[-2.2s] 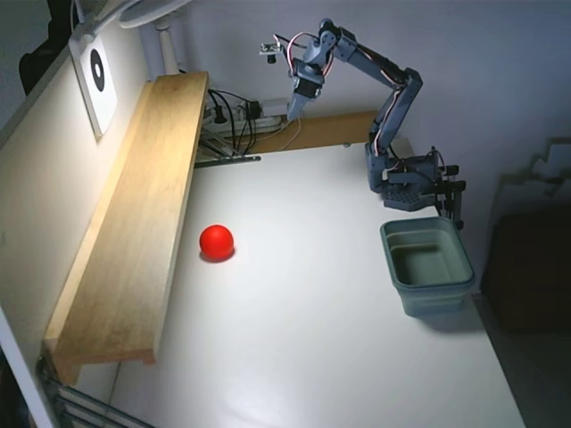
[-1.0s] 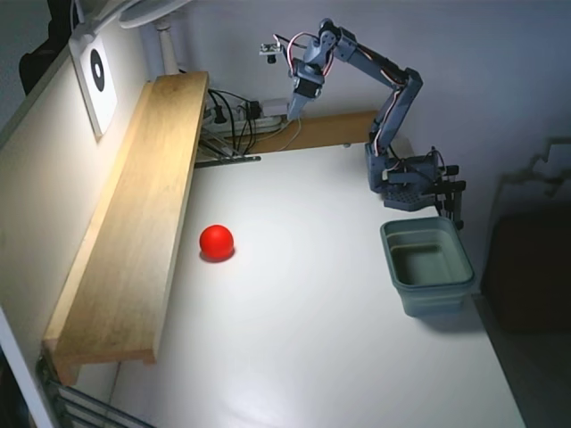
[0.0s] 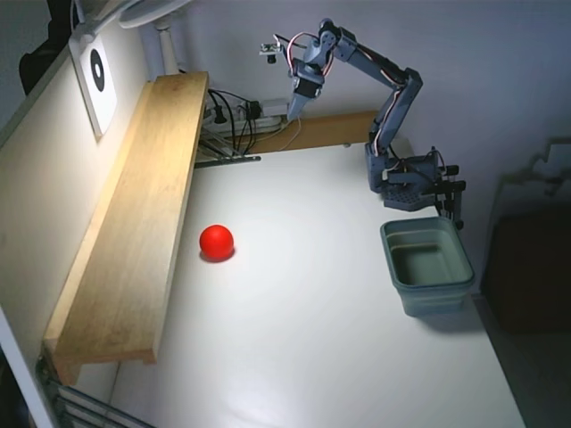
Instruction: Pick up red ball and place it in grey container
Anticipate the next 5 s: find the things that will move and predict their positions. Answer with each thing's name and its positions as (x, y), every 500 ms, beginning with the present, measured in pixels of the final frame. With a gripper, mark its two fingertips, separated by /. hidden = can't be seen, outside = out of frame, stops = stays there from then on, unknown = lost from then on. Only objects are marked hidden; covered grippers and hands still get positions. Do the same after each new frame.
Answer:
gripper: (290, 121)/(290, 121) (290, 121)/(288, 137) (291, 129)/(298, 146) (291, 129)/(298, 146) (291, 130)/(298, 146) (302, 152)/(309, 170) (306, 179)/(313, 198) (301, 188)/(307, 208) (293, 195)/(301, 215) (296, 201)/(308, 220) (292, 204)/(304, 223)

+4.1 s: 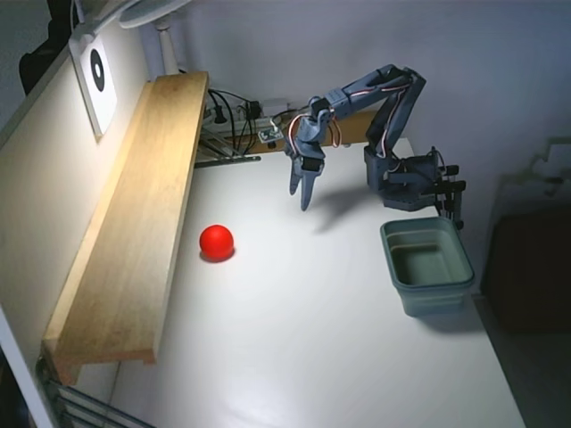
gripper: (293, 196)/(302, 216) (297, 203)/(309, 222) (291, 204)/(304, 223) (288, 209)/(300, 228) (275, 216)/(287, 236) (261, 225)/(272, 245) (245, 233)/(255, 253) (231, 241)/(240, 263) (222, 243)/(231, 264) stops

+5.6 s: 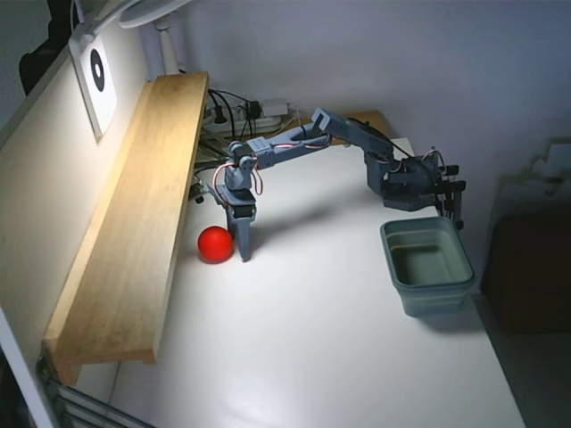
red ball: (215, 243) (212, 245) (211, 246) (211, 245) (211, 245) (213, 244) (225, 240) (245, 230) (268, 215) (284, 201) (300, 187)
gripper: (234, 242)/(244, 263) (214, 242)/(222, 263) (207, 241)/(215, 262) (206, 243)/(211, 257) (206, 243)/(211, 257) (207, 243)/(212, 257) (219, 239)/(225, 253) (238, 231)/(245, 245) (261, 215)/(269, 228) (282, 198)/(290, 210) (291, 192)/(299, 204)

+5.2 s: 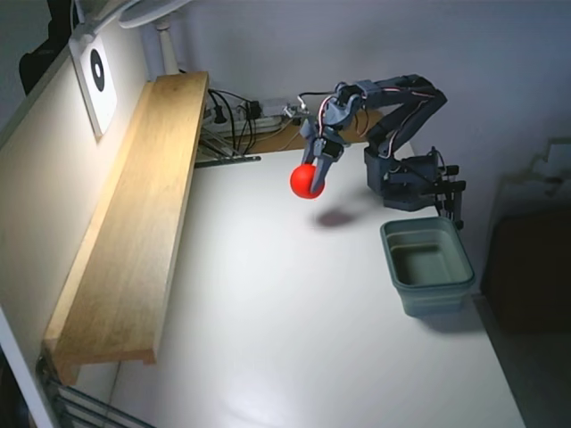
red ball: (307, 181) (310, 181) (310, 173) (307, 158) (304, 144) (333, 158) (372, 165) (390, 166) (409, 168) (411, 182) (411, 197)
gripper: (301, 183)/(310, 195) (304, 182)/(313, 194) (304, 176)/(313, 188) (299, 156)/(309, 167) (298, 147)/(307, 158) (321, 163)/(342, 171) (358, 173)/(387, 177) (394, 176)/(426, 175) (395, 180)/(427, 179) (396, 195)/(429, 194) (397, 210)/(430, 209)

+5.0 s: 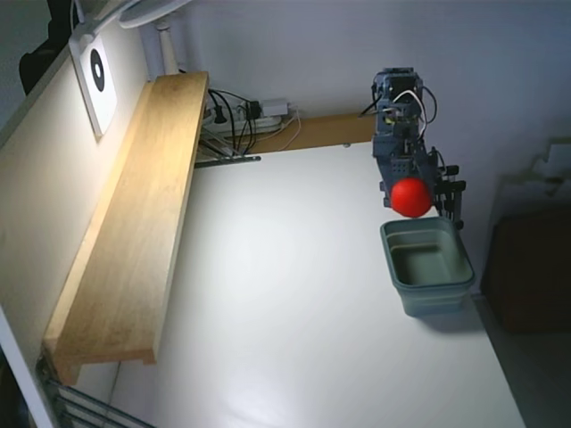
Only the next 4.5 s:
red ball: (411, 197) (418, 253) (430, 260) stops
gripper: (397, 210)/(430, 209) (397, 215)/(447, 214) (397, 215)/(447, 214) (377, 214)/(421, 216) (333, 200)/(363, 207) (297, 176)/(310, 183) (286, 149)/(288, 153) (289, 132)/(289, 133) (292, 125)/(292, 125) (292, 125)/(292, 125)

